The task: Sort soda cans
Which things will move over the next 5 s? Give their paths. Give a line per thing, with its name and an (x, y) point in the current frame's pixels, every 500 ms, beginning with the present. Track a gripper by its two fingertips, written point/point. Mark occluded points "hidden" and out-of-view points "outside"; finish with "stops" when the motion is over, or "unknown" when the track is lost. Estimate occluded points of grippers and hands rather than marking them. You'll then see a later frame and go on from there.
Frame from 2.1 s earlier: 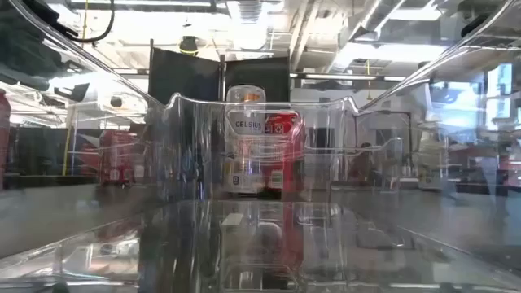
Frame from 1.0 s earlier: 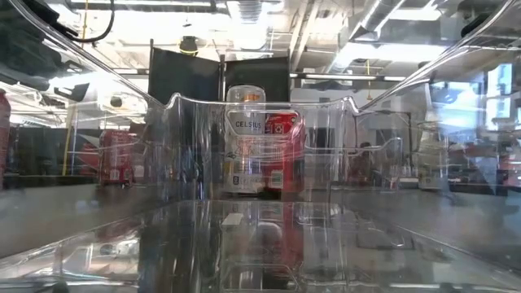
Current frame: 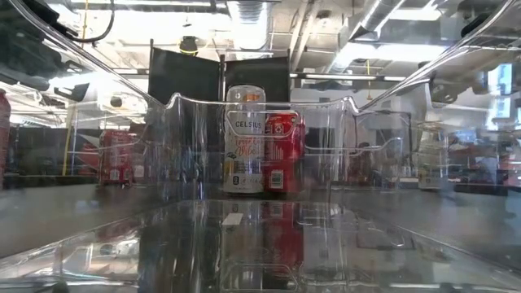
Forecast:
robot's left gripper: (50, 74)/(50, 74) (96, 94)/(96, 94) (99, 93)/(98, 93) (116, 59)/(116, 59) (126, 2)/(126, 1) (141, 15)/(141, 15) (165, 19)/(165, 19) (148, 14)/(148, 13) (139, 50)/(155, 42) (103, 93)/(134, 100) (111, 119)/(140, 125)
robot's right gripper: (426, 66)/(423, 69) (426, 66)/(422, 68) (426, 55)/(423, 57) outside outside outside outside/(390, 4) (373, 3)/(380, 23) (368, 6)/(375, 27) (373, 15)/(382, 36) (378, 15)/(386, 36)

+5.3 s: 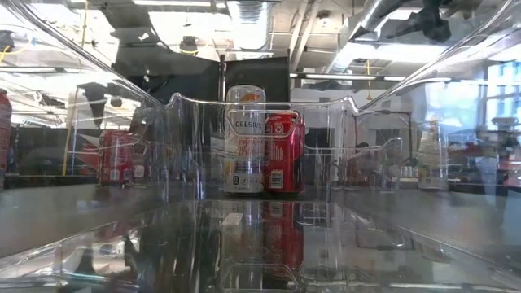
red soda can: (117, 157) (121, 149) (129, 131) (153, 93) (173, 117) (178, 142) (177, 150) (175, 154) stops
robot's left gripper: (100, 128)/(131, 135) (101, 147)/(131, 152) (109, 130)/(134, 133) (142, 76)/(164, 73) (163, 107)/(183, 110) (171, 132)/(190, 137) (165, 146)/(188, 151) (159, 136)/(183, 142) (197, 73)/(210, 63) (211, 39)/(215, 18) (208, 40)/(214, 17)
robot's right gripper: (378, 15)/(386, 36) (377, 18)/(386, 38) (377, 18)/(386, 38) (369, 15)/(377, 36) (368, 20)/(377, 40) (371, 20)/(379, 39) (371, 20)/(378, 39) (362, 26)/(370, 45) (343, 25)/(342, 46) (301, 65)/(297, 82) (285, 121)/(287, 130)

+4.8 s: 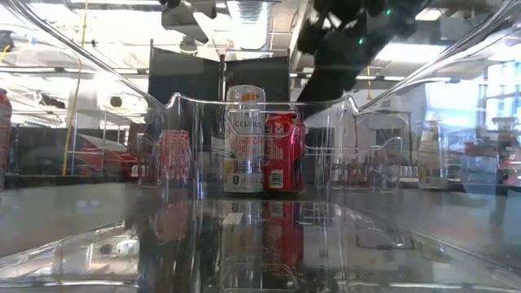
red soda can: (283, 152) (283, 152) (285, 101) (279, 75) (275, 55) (273, 55) (241, 61) (193, 93) (170, 130) (164, 144) (160, 152)
robot's left gripper: (208, 40)/(214, 17) (208, 45)/(214, 24) (224, 64)/(230, 45) (266, 29)/(270, 8) (282, 47)/(290, 27) (285, 44)/(293, 27) (234, 50)/(247, 46) (191, 78)/(207, 72) (167, 110)/(185, 108) (157, 126)/(177, 124) (155, 127)/(177, 125)
robot's right gripper: (294, 110)/(294, 121) (283, 143)/(287, 149) (287, 85)/(289, 95) (281, 41)/(284, 54) (281, 40)/(284, 52) (284, 41)/(286, 54) (283, 39)/(291, 63) (288, 29)/(298, 53) (285, 26)/(297, 50) stops

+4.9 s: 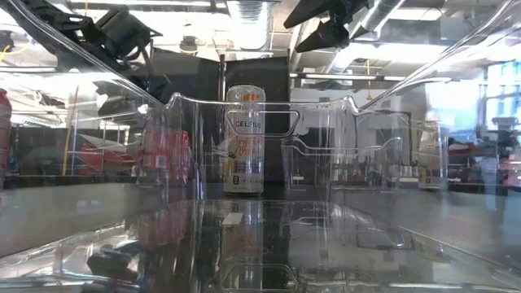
robot's left gripper: (155, 127)/(177, 125) (156, 125)/(179, 122) (153, 99)/(172, 89) (112, 60)/(128, 34) outside outside outside outside outside outside outside
robot's right gripper: (284, 25)/(296, 49) (284, 23)/(295, 48) (283, 19)/(295, 45) (282, 15)/(293, 44) (283, 13)/(292, 43) (283, 2)/(290, 34) (284, 7)/(290, 35) (286, 14)/(292, 39) (290, 30)/(298, 51) (291, 39)/(301, 57) (291, 40)/(301, 58)

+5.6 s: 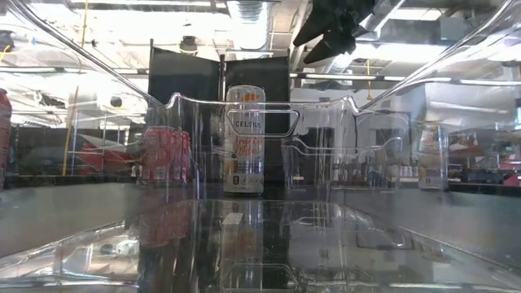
red soda can: hidden (94, 71) (179, 88) (201, 122) (203, 148) (202, 154) stops
robot's left gripper: outside (112, 53)/(108, 29) (177, 82)/(191, 75) (198, 116)/(211, 115) (199, 141)/(206, 142) (200, 142)/(207, 144) (201, 134)/(209, 137) (204, 94)/(213, 96) (192, 34)/(204, 25) outside outside
robot's right gripper: (294, 43)/(304, 61) (302, 42)/(311, 60) (313, 41)/(323, 60) (325, 53)/(336, 71) (327, 56)/(340, 73) (327, 56)/(341, 74) (326, 58)/(343, 75) (325, 57)/(342, 73) (324, 57)/(342, 74) (314, 31)/(320, 57) (344, 27)/(353, 62)

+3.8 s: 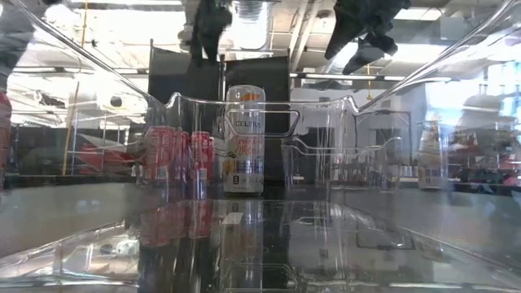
robot's left gripper: (199, 63)/(210, 59) outside outside outside outside (259, 2)/outside (257, 6)/outside (256, 9)/outside (255, 12)/outside (248, 22)/(254, 1) (234, 27)/(240, 9)
robot's right gripper: (325, 58)/(342, 74) (322, 55)/(337, 72) (313, 22)/(320, 54) (467, 56)/(481, 74) outside outside outside outside outside outside outside

